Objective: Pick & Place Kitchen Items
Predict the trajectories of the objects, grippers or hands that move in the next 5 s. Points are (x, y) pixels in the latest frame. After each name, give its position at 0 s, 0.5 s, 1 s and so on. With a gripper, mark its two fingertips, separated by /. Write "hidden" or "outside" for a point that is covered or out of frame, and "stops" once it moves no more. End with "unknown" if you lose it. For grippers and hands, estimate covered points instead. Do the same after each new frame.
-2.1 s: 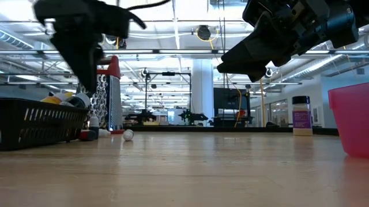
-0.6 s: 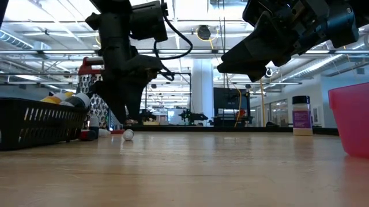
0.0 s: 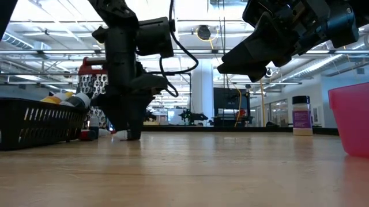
small white tube: (126, 135) (121, 116) (116, 96) (61, 77) (50, 75) hidden hidden hidden hidden hidden hidden
robot's left gripper: (124, 146)/(136, 145) (126, 144)/(129, 144) (120, 103)/(124, 100) (57, 84)/(60, 82) (53, 83)/(55, 81) (55, 84)/(58, 81) (79, 88)/(80, 85) (101, 93)/(102, 93) (106, 108)/(107, 108) (103, 130)/(102, 133) (101, 135)/(100, 138)

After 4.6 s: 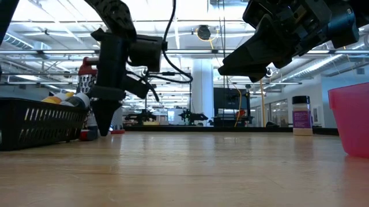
small dark bottle with white cap: (100, 133) (100, 133) (98, 132) (101, 119) (96, 83) (62, 63) (62, 62) hidden hidden hidden hidden
robot's left gripper: (102, 132)/(100, 135) (101, 135)/(100, 138) (100, 137)/(99, 137) (108, 125)/(108, 125) (102, 87)/(102, 86) (76, 67)/(75, 65) (76, 66)/(76, 64) (75, 68)/(76, 62) (98, 73)/(100, 70) (98, 100)/(100, 99) (90, 119)/(93, 119)

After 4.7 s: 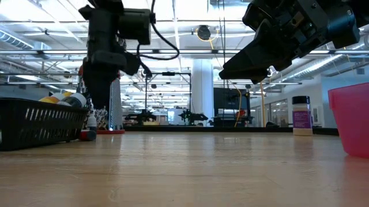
small blue bottle with white cap: (92, 126) (91, 126) (90, 126) (90, 126) (90, 126) (91, 126) (94, 126) (98, 104) (76, 90) (37, 82) (44, 83)
robot's left gripper: (95, 109)/(98, 109) (89, 120)/(92, 120) (90, 120)/(95, 120) (87, 120)/(94, 120) (83, 124)/(87, 125) (87, 128)/(88, 129) (91, 128)/(92, 128) (104, 107)/(104, 106) (68, 83)/(67, 80) (31, 82)/(28, 80) (36, 84)/(33, 82)

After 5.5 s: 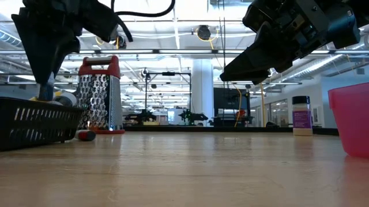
robot's left gripper: (41, 85)/(36, 83) (79, 89)/(70, 88) (102, 99)/(91, 98) (94, 125)/(81, 126) (90, 131)/(78, 133) (86, 137)/(82, 137) (95, 138)/(90, 139) (99, 137)/(99, 139) (97, 133)/(104, 137) (81, 135)/(89, 141) (72, 135)/(82, 142)

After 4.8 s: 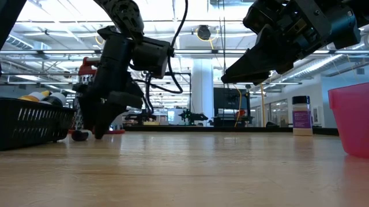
small red-labelled bottle: (81, 135) (81, 135) (82, 135) (102, 134) (90, 111) (63, 91) (43, 91) (46, 100) hidden hidden hidden
robot's left gripper: (75, 135)/(84, 141) (71, 139)/(83, 144) (83, 143)/(88, 145) (96, 140)/(100, 141) (97, 111)/(100, 112) (56, 89)/(57, 91) (35, 86)/(35, 89) (48, 89)/(48, 94) (125, 81)/(131, 86) (200, 68)/(205, 66) (234, 37)/(238, 29)
robot's right gripper: (230, 74)/(226, 79) (230, 74)/(226, 79) (230, 74)/(226, 79) (230, 74)/(226, 79) (231, 75)/(226, 80) (229, 70)/(225, 75) (228, 69)/(225, 75) (228, 69)/(225, 75) (220, 71)/(223, 75) (252, 68)/(255, 69) (289, 73)/(293, 74)

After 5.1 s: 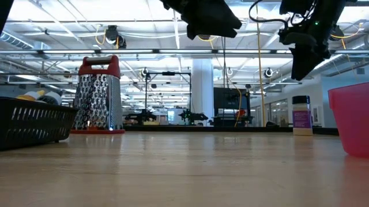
spice jar with purple label: (302, 116) (302, 116) (302, 116) (303, 116) (304, 116) (303, 115) (282, 83) (260, 47) (251, 37) (247, 36) (244, 32)
robot's right gripper: (290, 75)/(294, 75) (293, 83)/(301, 83) (293, 90)/(302, 89) (298, 104)/(307, 102) (294, 108)/(302, 106) (295, 108)/(302, 106) (275, 82)/(282, 85) (252, 25)/(254, 38) (247, 24)/(248, 37) (245, 20)/(245, 33) (241, 15)/(240, 29)

